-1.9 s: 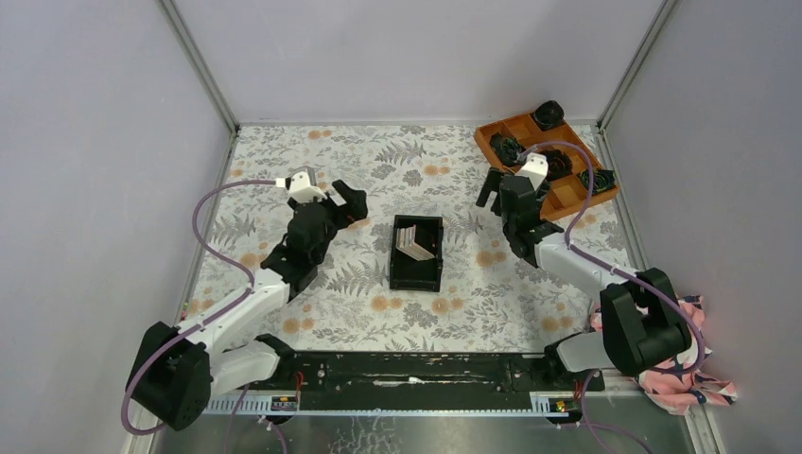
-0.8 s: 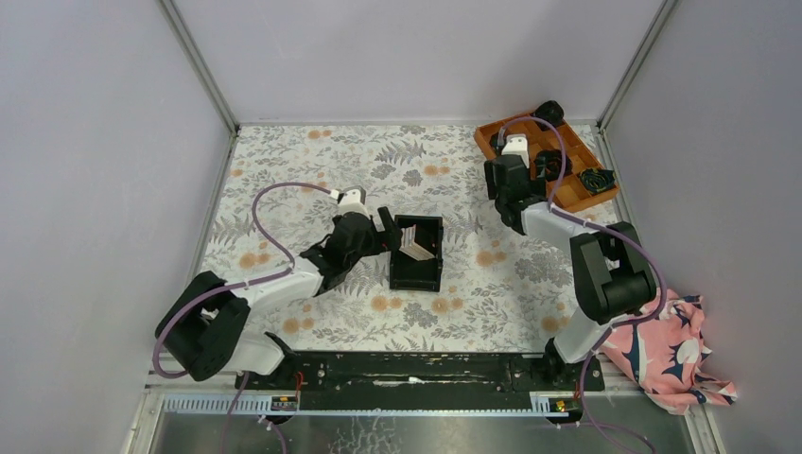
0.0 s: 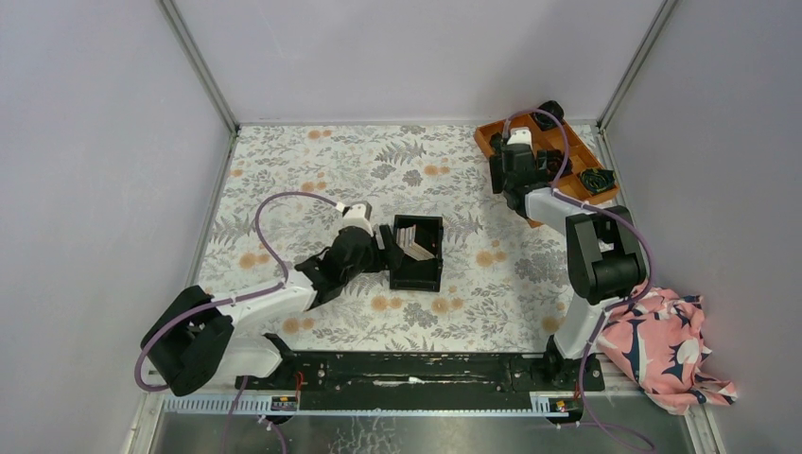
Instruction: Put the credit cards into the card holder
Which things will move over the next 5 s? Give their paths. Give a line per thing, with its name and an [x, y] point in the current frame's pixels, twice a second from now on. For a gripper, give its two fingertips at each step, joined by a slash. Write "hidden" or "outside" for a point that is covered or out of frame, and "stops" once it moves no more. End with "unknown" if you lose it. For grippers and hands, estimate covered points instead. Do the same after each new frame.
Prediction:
black box with cards: [416, 253] [415, 253] [414, 252] [409, 250] [400, 239] [387, 220] [382, 206] [383, 195] [383, 189] stops
robot's left gripper: [379, 253]/[403, 252] [383, 270]/[402, 270] [391, 270]/[400, 270] [389, 268]/[391, 268] [381, 254]/[384, 254] [368, 236]/[371, 235] [355, 225]/[358, 224] [361, 212]/[364, 211] [358, 204]/[360, 203] [357, 202]/[366, 199] [348, 192]/[371, 184]
robot's right gripper: [506, 180]/[536, 177] [503, 177]/[532, 174] [511, 179]/[523, 177] [515, 178]/[518, 177] [518, 177]/[518, 177] [523, 167]/[523, 167] [517, 156]/[517, 156] [477, 187]/[477, 187] [454, 229]/[454, 229] [439, 250]/[439, 250] [436, 253]/[436, 253]

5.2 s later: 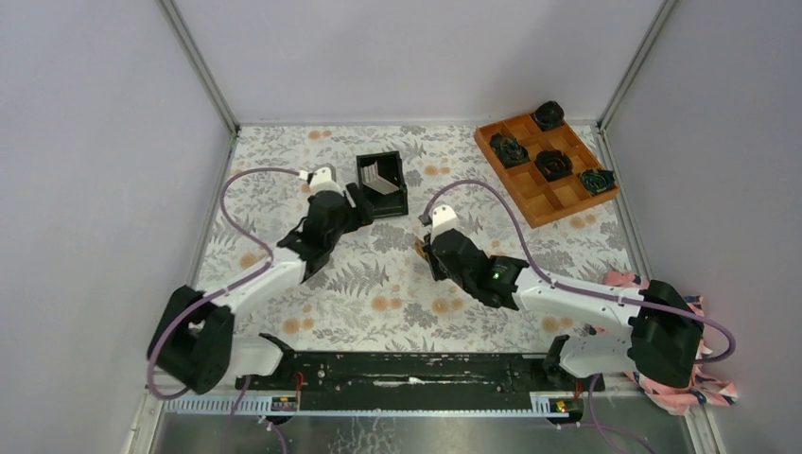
orange card holder: [426, 250] [416, 240] [420, 244] [417, 257] [414, 265] [411, 268] [409, 270] [410, 265] [413, 257] [415, 253] [419, 241]
robot's left gripper: [350, 211]/[372, 204] [380, 247]/[397, 250] [381, 251]/[393, 244] [388, 255]/[400, 236] [404, 263]/[410, 241] [409, 268]/[411, 253] [413, 265]/[413, 263] [413, 257]/[413, 257] [413, 244]/[413, 244] [414, 240]/[414, 240] [420, 225]/[420, 225]
robot's right gripper: [429, 254]/[429, 254] [420, 242]/[420, 242] [427, 243]/[427, 243] [429, 257]/[429, 257] [417, 270]/[417, 270] [415, 269]/[415, 269] [413, 282]/[413, 282] [415, 285]/[426, 269] [420, 279]/[444, 260] [448, 242]/[479, 237] [435, 231]/[458, 230]

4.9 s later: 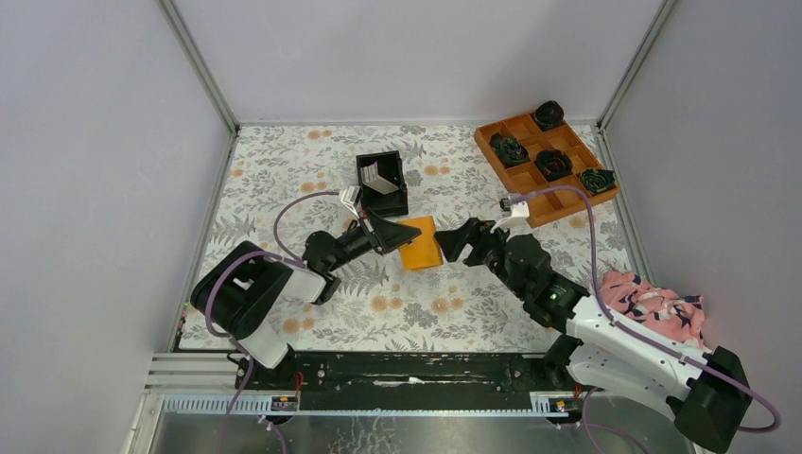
orange card holder: [419, 242] [420, 238] [421, 237] [429, 235] [433, 232] [430, 236] [430, 240] [432, 242] [435, 247] [435, 250] [437, 240]
robot's left gripper: [419, 227]/[419, 227] [422, 222]/[422, 222] [421, 222]/[421, 220] [413, 226]/[414, 223] [413, 234]/[420, 230] [416, 241]/[429, 239] [416, 241]/[430, 240] [421, 242]/[429, 241] [430, 245]/[430, 245] [430, 249]/[430, 249] [415, 265]/[415, 265]
robot's right gripper: [437, 232]/[460, 230] [430, 240]/[444, 239] [430, 237]/[430, 237] [439, 237]/[439, 237] [442, 232]/[442, 232] [436, 238]/[436, 238] [436, 241]/[436, 241] [436, 244]/[436, 244] [438, 248]/[438, 248] [438, 251]/[438, 251] [443, 243]/[443, 243]

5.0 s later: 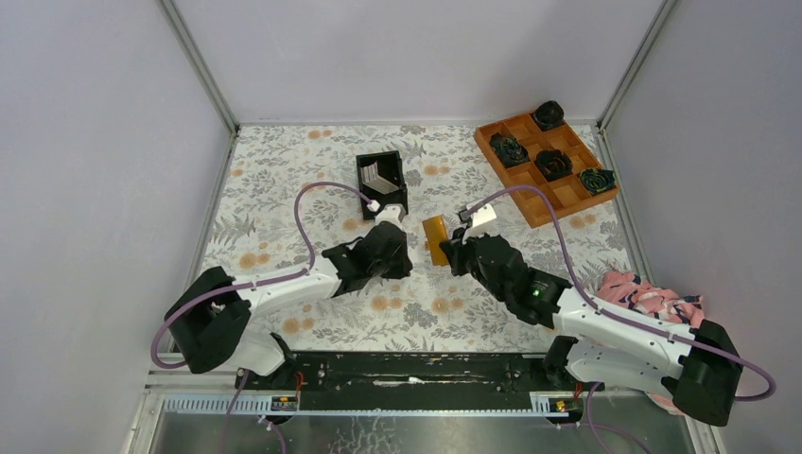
orange card holder: [437, 240] [437, 241] [419, 262] [405, 277] [401, 286] [400, 286] [401, 283] [401, 283] [400, 283] [399, 279] [402, 274]
robot's left gripper: [413, 266]/[413, 266] [400, 254]/[400, 254] [388, 238]/[409, 236] [389, 238]/[411, 236] [389, 261]/[399, 260] [387, 262]/[396, 260] [383, 258]/[387, 257] [380, 267]/[380, 267] [383, 271]/[383, 271] [381, 281]/[381, 281] [390, 291]/[390, 291]
robot's right gripper: [443, 242]/[443, 242] [443, 242]/[443, 242] [422, 260]/[422, 260] [412, 273]/[412, 273] [404, 282]/[404, 282] [398, 275]/[409, 272] [417, 252]/[425, 250] [432, 284]/[432, 284] [427, 285]/[427, 285] [419, 264]/[419, 264] [408, 250]/[408, 250]

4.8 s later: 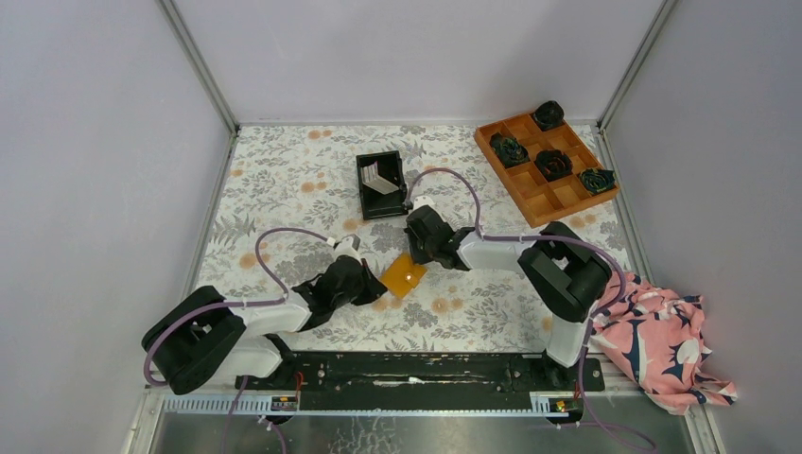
robot's left gripper: [388, 289]/[388, 289] [398, 294]/[398, 294] [409, 296]/[409, 296] [400, 283]/[400, 283] [395, 284]/[395, 284] [395, 283]/[395, 283] [396, 283]/[396, 283] [395, 283]/[395, 283] [394, 286]/[400, 285] [392, 294]/[405, 294] [376, 285]/[392, 284]
robot's right gripper: [413, 253]/[413, 253] [400, 247]/[400, 247] [403, 244]/[414, 239] [401, 253]/[414, 247] [404, 265]/[417, 259] [410, 266]/[424, 261] [426, 271]/[436, 266] [433, 282]/[440, 280] [424, 281]/[431, 279] [422, 275]/[427, 274] [422, 256]/[427, 256]

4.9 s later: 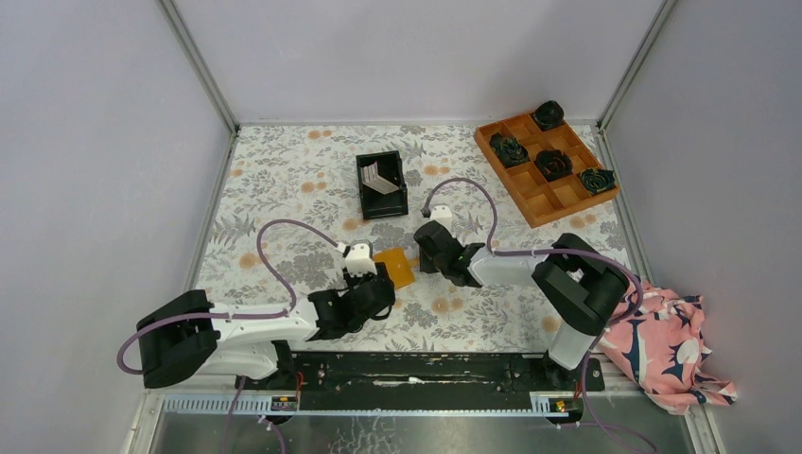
robot's left gripper: [377, 286]/[393, 285] [369, 283]/[383, 281] stops
robot's right gripper: [422, 259]/[428, 258] [420, 255]/[426, 254] [417, 259]/[423, 257] [413, 267]/[420, 265] [411, 271]/[419, 269] [411, 274]/[418, 272] [407, 275]/[414, 273] stops

